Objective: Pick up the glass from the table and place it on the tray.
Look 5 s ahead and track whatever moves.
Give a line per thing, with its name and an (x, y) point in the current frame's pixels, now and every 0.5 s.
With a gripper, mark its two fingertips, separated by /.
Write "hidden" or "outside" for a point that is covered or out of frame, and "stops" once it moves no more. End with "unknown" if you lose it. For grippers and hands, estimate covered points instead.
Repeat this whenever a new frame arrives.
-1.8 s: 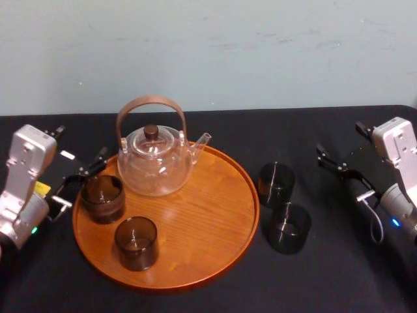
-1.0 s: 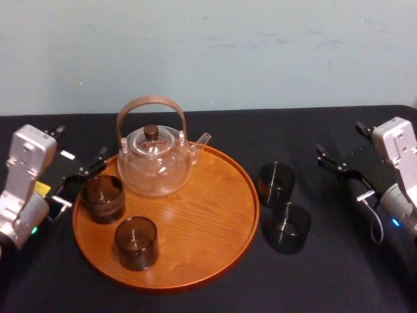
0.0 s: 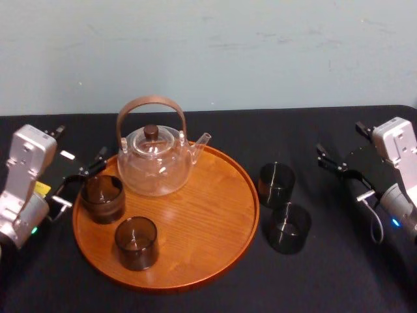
robot's right gripper: (321, 143)/(358, 124) (321, 143)/(358, 124) (324, 151)/(361, 131) (330, 176)/(365, 154) (331, 202)/(364, 178) (316, 227)/(344, 199) (303, 239)/(329, 209) (291, 241)/(316, 211) (284, 242)/(308, 213) (280, 240)/(304, 211) (274, 236)/(298, 207)

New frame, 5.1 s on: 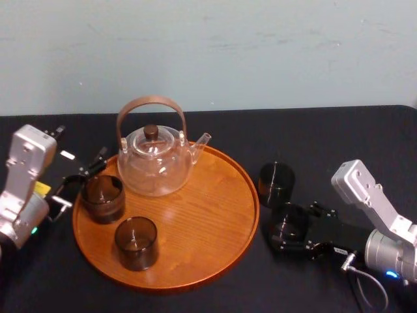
smoked glass cup: (289, 228) (289, 226) (290, 225) (284, 215) (272, 198) (248, 197) (226, 203) (214, 214) (212, 219) (209, 225) (208, 228)
robot's right gripper: (274, 236)/(298, 207) (276, 234)/(297, 208) (276, 234)/(298, 208) (276, 219)/(298, 193) (262, 206)/(282, 177) (236, 208)/(254, 177) (213, 214)/(230, 181) (203, 226)/(217, 192) (198, 233)/(212, 199) (196, 236)/(211, 203) (197, 239)/(211, 207)

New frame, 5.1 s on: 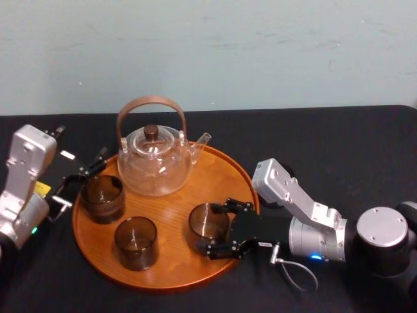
robot's right gripper: (197, 240)/(211, 208) (197, 241)/(212, 208) (197, 242)/(213, 207) (202, 241)/(217, 205) (223, 243)/(239, 206) (259, 237)/(277, 202) (283, 225)/(304, 194) (288, 192)/(315, 172) (282, 193)/(308, 172) (274, 193)/(299, 172) (267, 190)/(291, 169)

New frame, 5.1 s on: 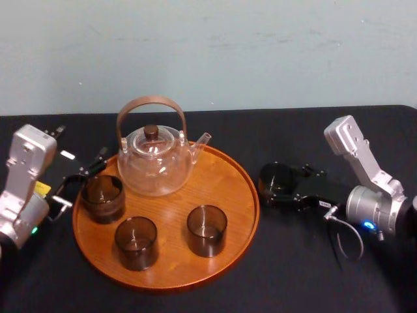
smoked glass cup: (276, 185) (276, 185) (276, 185) (277, 185) (278, 183) (281, 169) (261, 158) (241, 162) (229, 170) (226, 177) (227, 182)
robot's right gripper: (266, 190)/(290, 169) (263, 189)/(287, 168) (261, 190)/(285, 169) (262, 188)/(284, 169) (262, 188)/(284, 169) (267, 173)/(290, 153) (245, 163)/(266, 141) (226, 167)/(245, 143) (214, 177)/(233, 152) (213, 183)/(231, 160) (214, 188)/(232, 165)

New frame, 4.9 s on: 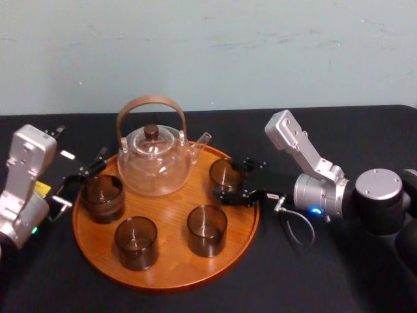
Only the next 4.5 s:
robot's right gripper: (214, 188)/(232, 164) (214, 190)/(232, 167) (214, 192)/(234, 166) (214, 192)/(234, 166) (223, 191)/(243, 164) (252, 192)/(273, 164) (284, 166)/(313, 144) (288, 156)/(320, 138) stops

